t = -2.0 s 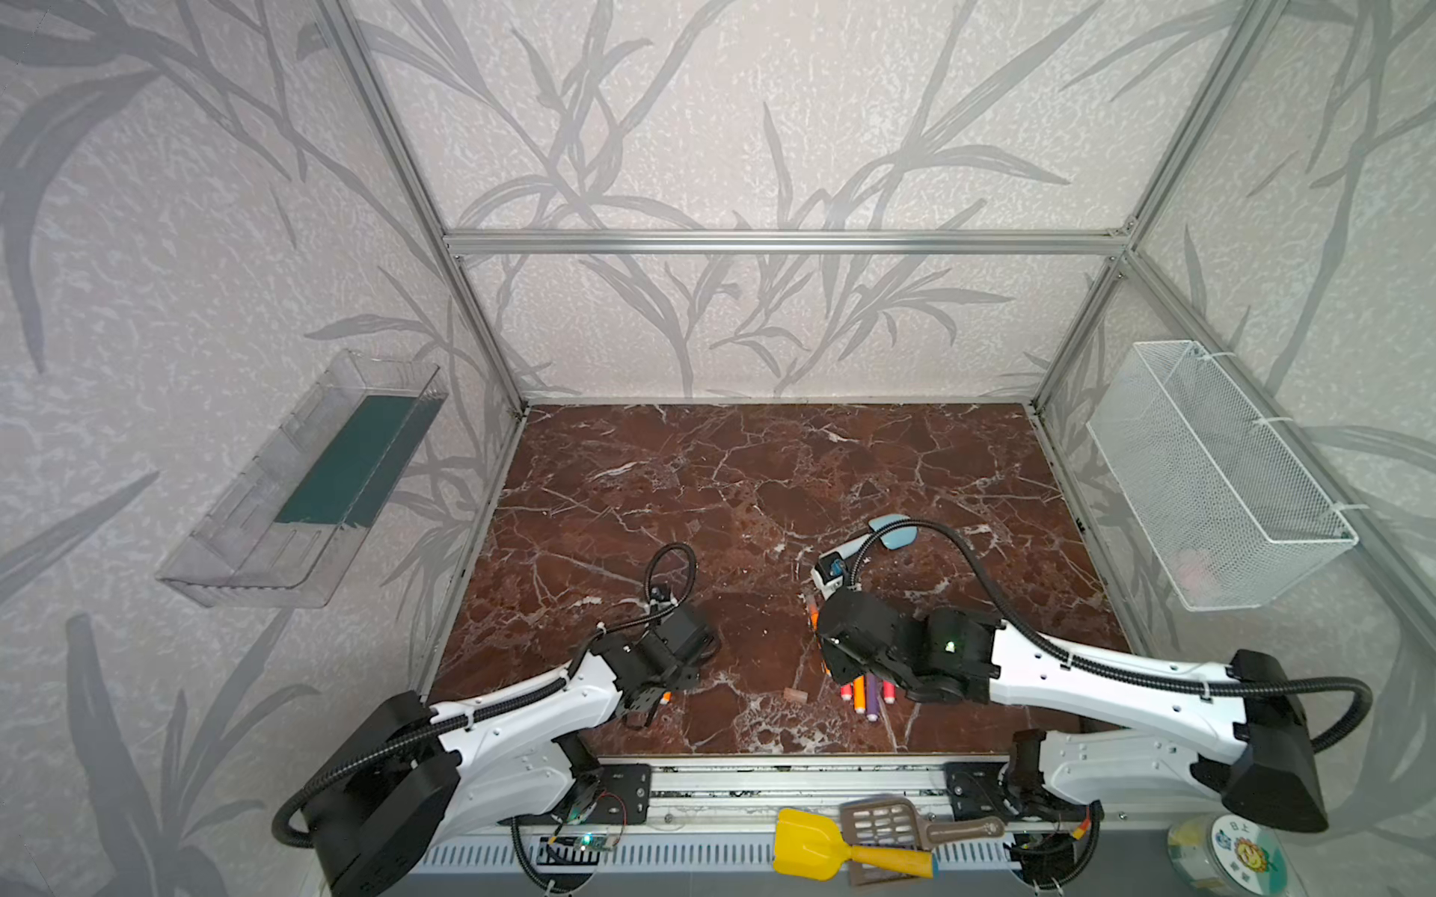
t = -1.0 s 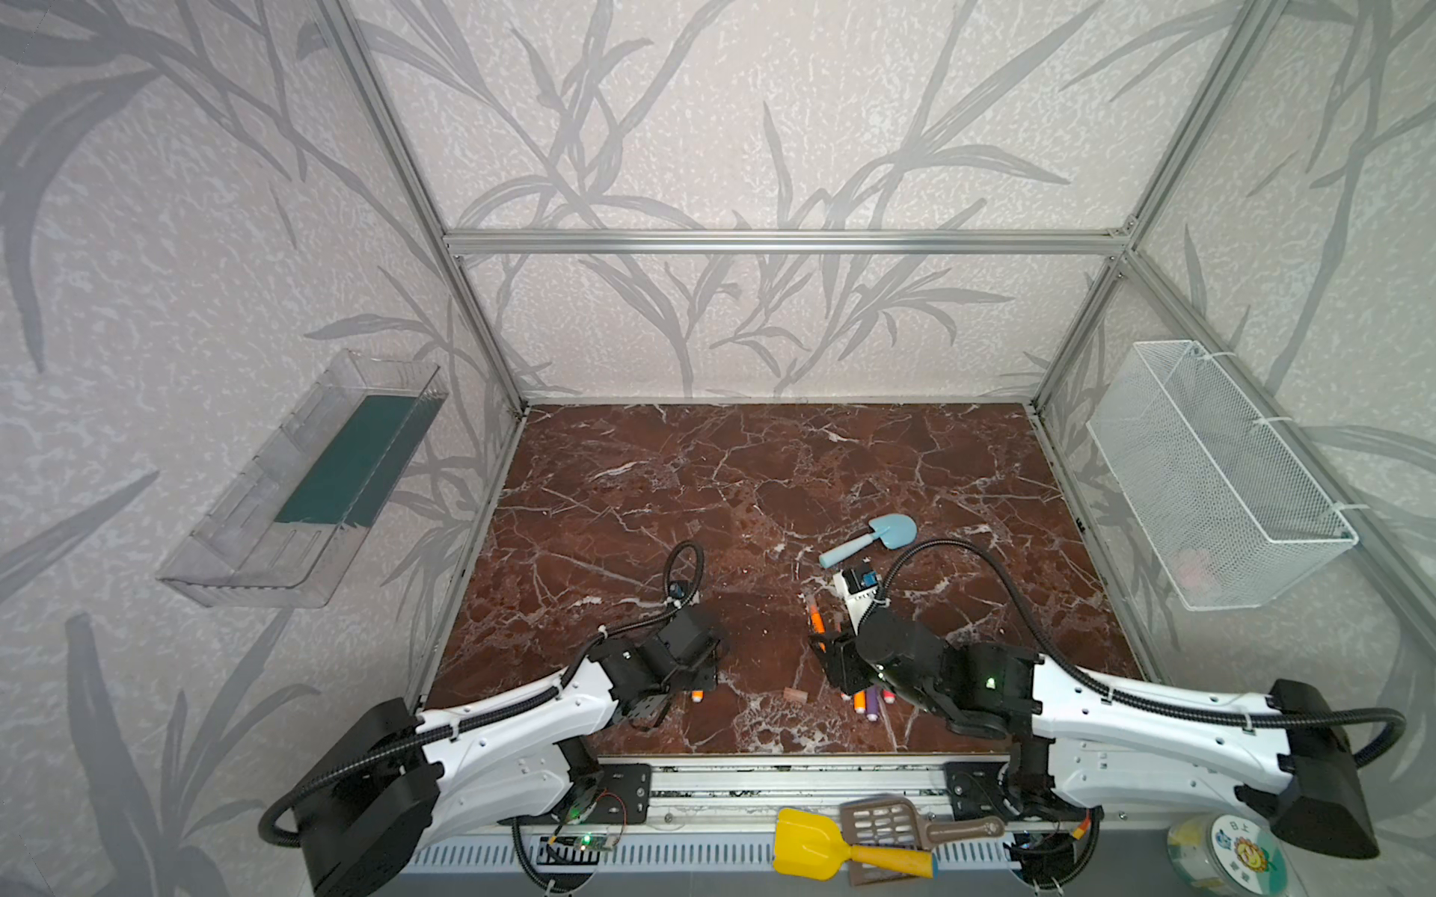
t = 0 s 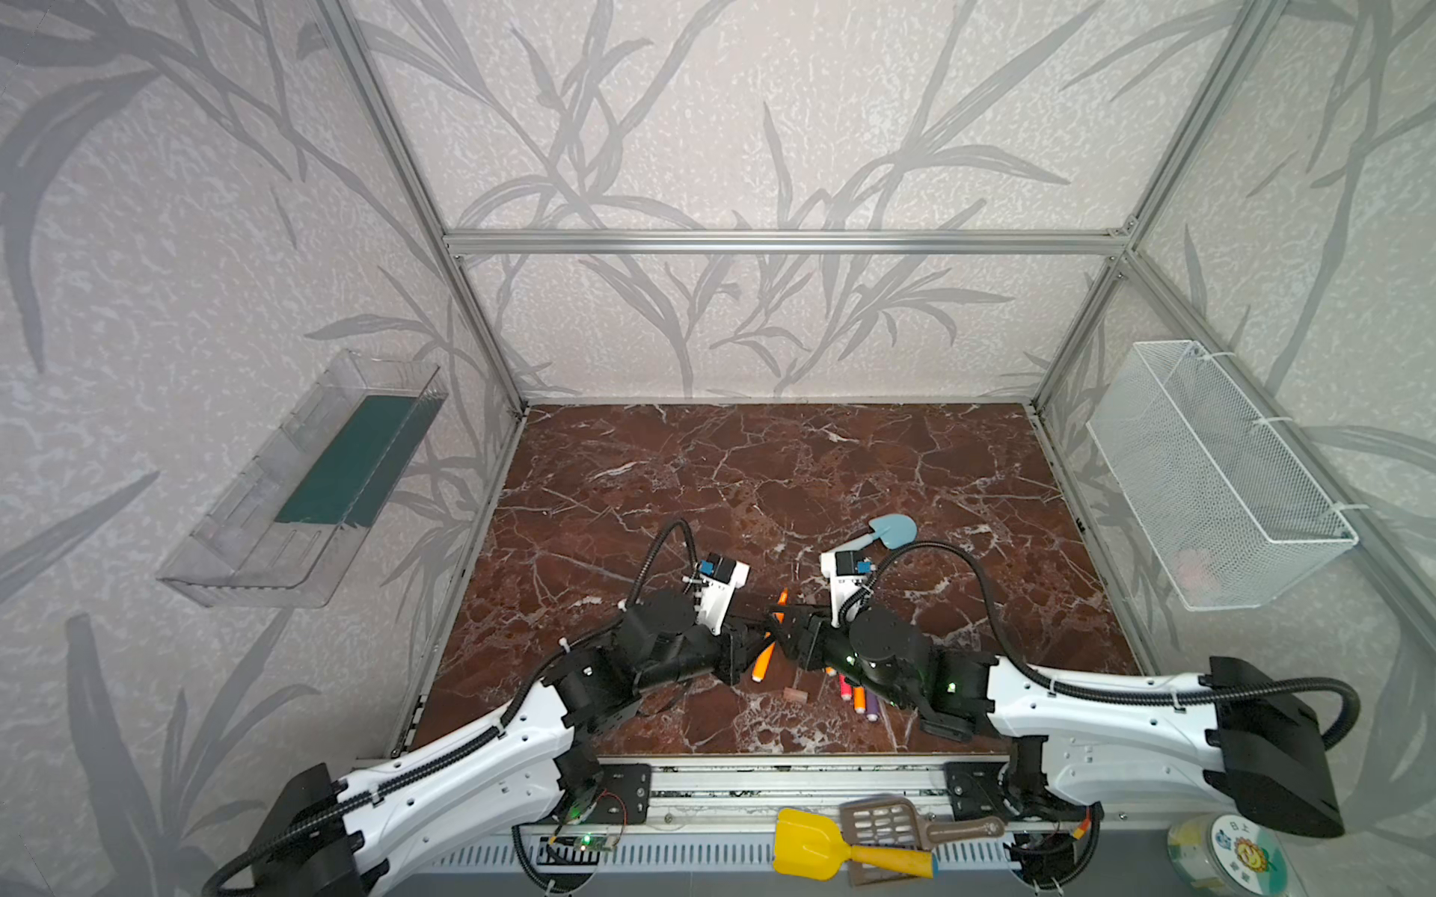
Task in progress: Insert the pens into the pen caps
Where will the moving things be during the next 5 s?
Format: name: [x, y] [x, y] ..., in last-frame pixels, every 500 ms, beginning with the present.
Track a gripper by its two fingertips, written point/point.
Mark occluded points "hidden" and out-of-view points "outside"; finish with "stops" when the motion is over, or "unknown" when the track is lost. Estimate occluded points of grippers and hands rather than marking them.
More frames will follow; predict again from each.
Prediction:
orange pen: [770, 637] [774, 637] [770, 621] [740, 622] [710, 623] [697, 623] stops
robot's left gripper: [774, 629]/[778, 632] [775, 629]/[786, 636] [782, 636]/[786, 639] [744, 626]/[749, 629] [706, 635]/[712, 636] [705, 635]/[710, 636] stops
robot's right gripper: [765, 610]/[783, 608] [769, 604]/[774, 603] [766, 594]/[770, 594] [777, 605]/[798, 604] [783, 733]/[810, 721] [775, 725]/[804, 716] [770, 696]/[803, 691] [771, 683]/[797, 679] [775, 690]/[799, 683] [770, 686]/[784, 681] [786, 683]/[793, 681]

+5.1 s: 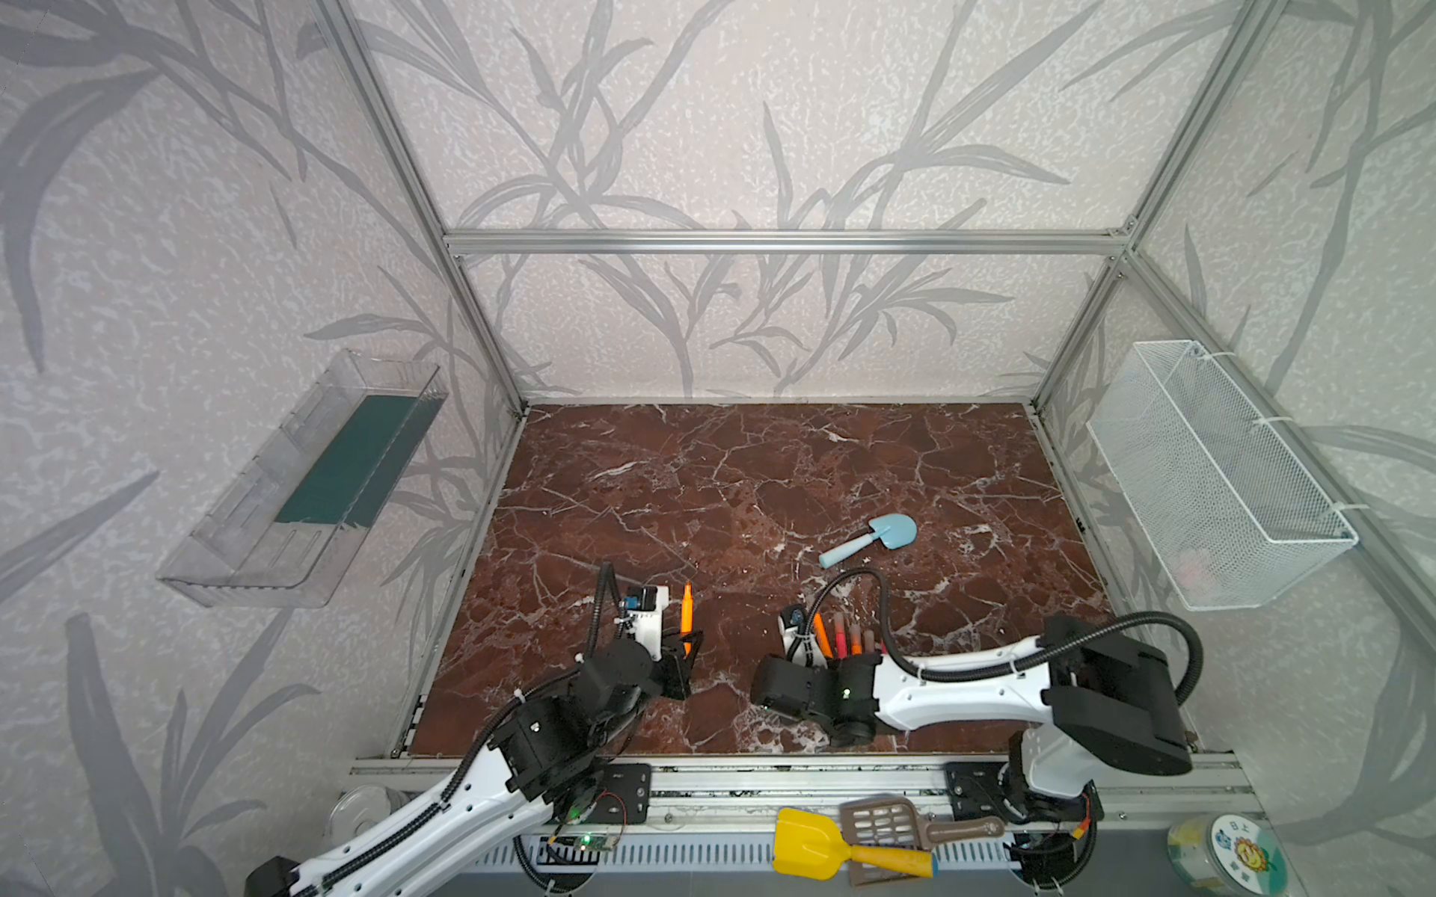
orange pen: [687, 623] [722, 620] stops
translucent pinkish pen cap: hidden hidden [764, 566] [743, 561] [739, 566] [735, 572] [736, 579] [736, 579] [731, 574] [731, 574] hidden
robot's left gripper: [696, 634]/[702, 635] [743, 637]/[747, 639] [752, 633]/[756, 635] [753, 631]/[757, 633] [749, 630]/[753, 632] stops
robot's right gripper: [788, 676]/[795, 674] [777, 577]/[784, 578] [764, 549]/[768, 550] [745, 541]/[749, 542] [731, 546]/[735, 547] [730, 551]/[734, 551] [734, 566]/[738, 565] [733, 580]/[739, 579] [738, 569]/[766, 559] [711, 552]/[734, 547] [708, 552]/[714, 551]

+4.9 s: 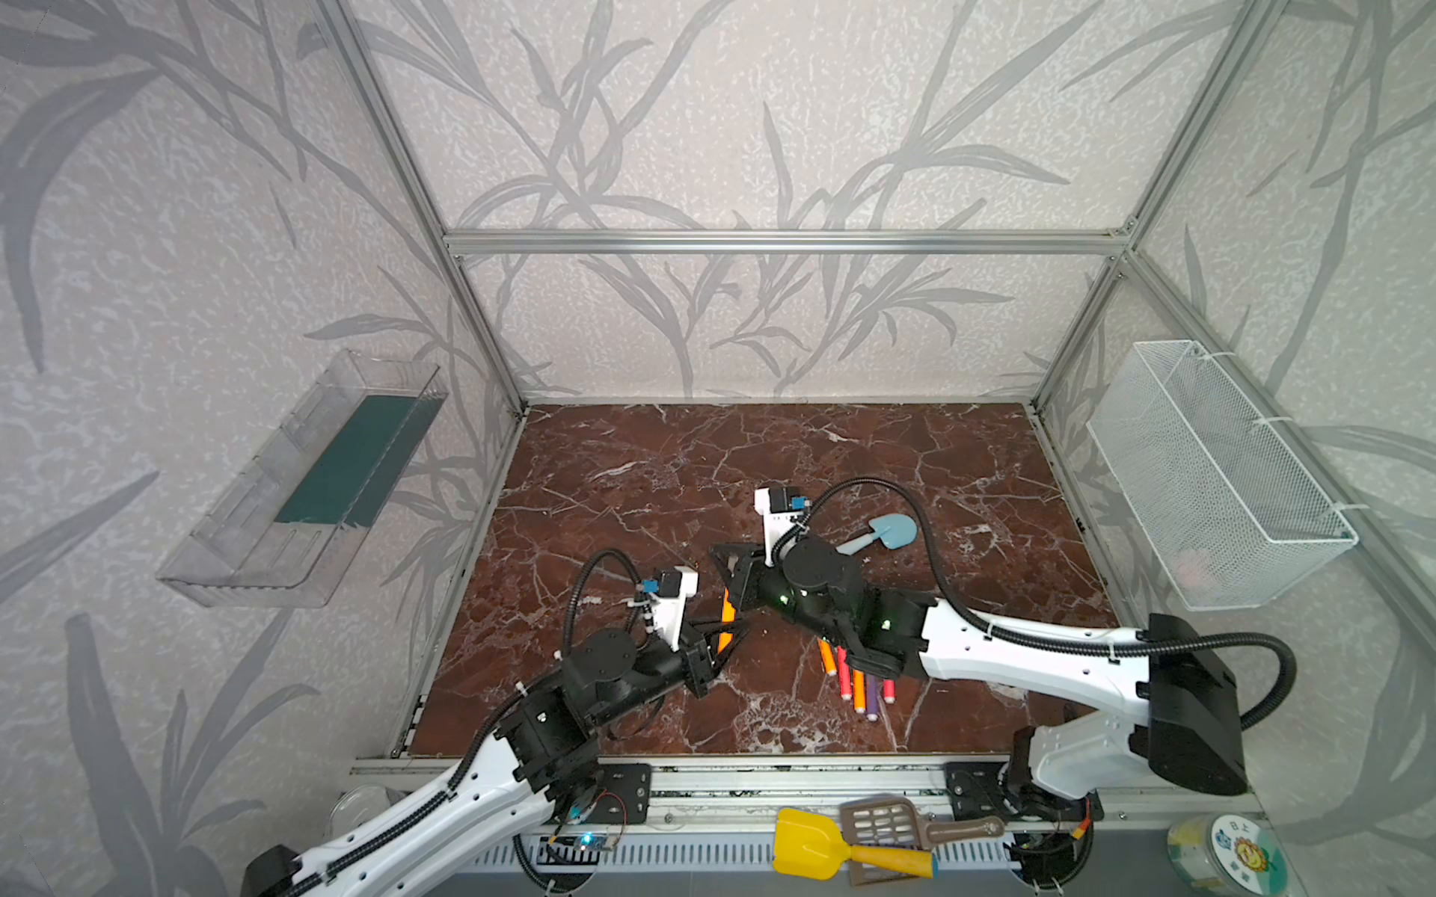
orange pen: [727, 612] [732, 612] [734, 612] [731, 616] [725, 612] [716, 599] [745, 610] [775, 621] [785, 636] [791, 644] [796, 641]
translucent pinkish pen cap: hidden [741, 567] [748, 570] [746, 578] [735, 573] [716, 554] [741, 563] [767, 572] hidden hidden hidden
robot's left gripper: [745, 623]/[749, 626] [748, 614]/[753, 618] [745, 610]/[750, 614] [748, 621]/[752, 626] [740, 628]/[744, 632] [735, 600]/[739, 603] [749, 614]/[752, 618] [700, 601]/[735, 615] [620, 600]/[678, 593] [602, 588]/[665, 578] [542, 552]/[603, 530]
robot's right gripper: [709, 549]/[715, 548] [716, 549]/[722, 548] [728, 547]/[734, 547] [724, 559]/[729, 557] [719, 568]/[725, 568] [701, 600]/[726, 590] [702, 583]/[721, 575] [743, 582]/[751, 580] [775, 622]/[781, 620] [771, 619]/[794, 612] [860, 495]/[924, 494]

